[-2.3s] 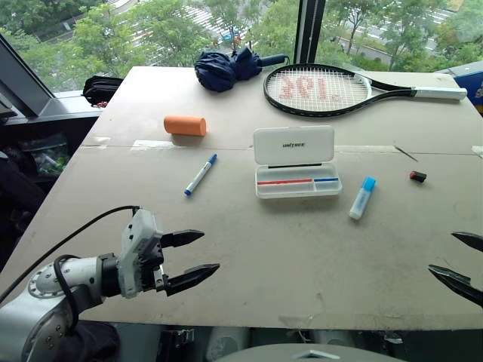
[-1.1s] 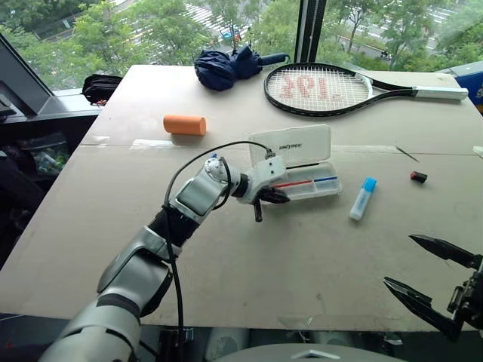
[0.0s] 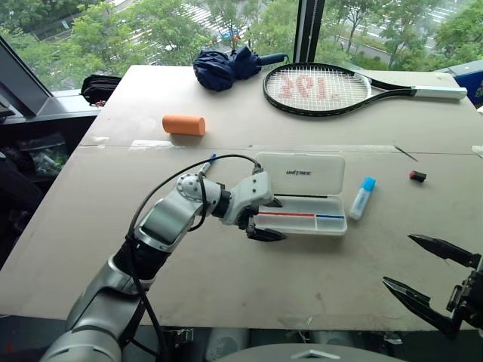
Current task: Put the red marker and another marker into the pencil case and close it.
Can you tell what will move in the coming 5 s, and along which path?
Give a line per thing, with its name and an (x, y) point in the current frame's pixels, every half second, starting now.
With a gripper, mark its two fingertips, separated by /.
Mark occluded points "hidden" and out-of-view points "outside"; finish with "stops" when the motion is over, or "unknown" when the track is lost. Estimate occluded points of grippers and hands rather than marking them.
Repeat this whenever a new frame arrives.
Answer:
thin white marker with blue cap: (200, 175) (209, 176) (222, 177) (252, 190) (272, 196) (292, 203) (292, 205) (290, 202) (290, 199) (294, 200) (286, 199)
light blue highlighter: (362, 198) (361, 198) (363, 199) (366, 200) (365, 200) (363, 199) (361, 198) (361, 198) (362, 199) (388, 204) (318, 206)
left gripper: (283, 206)/(288, 238) (259, 185)/(267, 206) (241, 179)/(247, 190) (251, 185)/(255, 192) (271, 191)/(274, 199) (290, 197)/(293, 207) (293, 190)/(294, 209) (273, 189)/(274, 219) (255, 203)/(258, 240) (247, 219)/(252, 257) (227, 223)/(229, 260)
right gripper: (408, 235)/(382, 278) (394, 229)/(370, 275) (381, 225)/(358, 274) (387, 228)/(361, 275) (398, 234)/(369, 280) (409, 240)/(377, 284) (412, 230)/(376, 267) (389, 209)/(358, 220) (370, 199)/(348, 197) (394, 203)/(380, 208) (320, 199)/(317, 214)

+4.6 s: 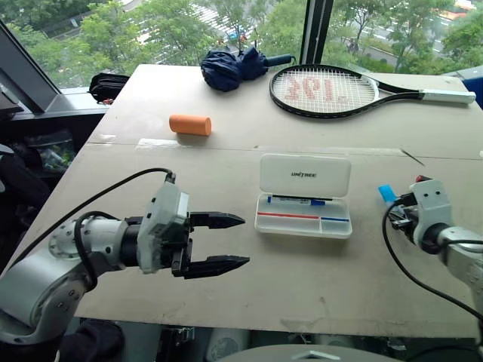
white pencil case: (304, 196) (291, 194) (294, 193) (292, 193) (289, 194) (291, 194) stops
thin white marker with blue cap: (296, 201) (283, 199) (287, 198) (284, 199) (281, 200) (284, 199) (285, 199) stops
light blue highlighter: (397, 206) (299, 206) (281, 220) (278, 222) (275, 225) (277, 224) (278, 224) stops
small red and black marker piece: (424, 181) (409, 172) (414, 173) (411, 172) (408, 170) (410, 171) (412, 171) (403, 164) (376, 173) (342, 209) (330, 222)
left gripper: (246, 222)/(251, 259) (223, 223)/(224, 260) (212, 234)/(216, 271) (230, 227)/(234, 267) (248, 221)/(252, 262) (247, 223)/(252, 262) (246, 220)/(252, 260) (250, 218)/(256, 257) (248, 221)/(253, 261) (237, 231)/(241, 270) (231, 235)/(235, 274)
right gripper: (402, 205)/(390, 212) (300, 198)/(299, 214) (284, 212)/(283, 228) (348, 184)/(338, 202) (411, 156)/(393, 176) (411, 156)/(397, 178) (410, 162)/(403, 177) (400, 159)/(397, 167) (372, 169)/(369, 177) (338, 203)/(336, 214) (327, 208)/(323, 231)

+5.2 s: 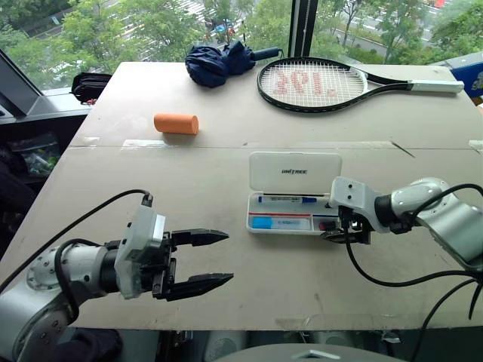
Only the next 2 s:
white pencil case: (294, 194) (294, 194) (295, 201) (296, 213) (297, 215)
right gripper: (325, 207)/(320, 236) (349, 129)/(348, 133) (325, 168)/(324, 173) (314, 204)/(313, 210) (312, 218)/(311, 225)

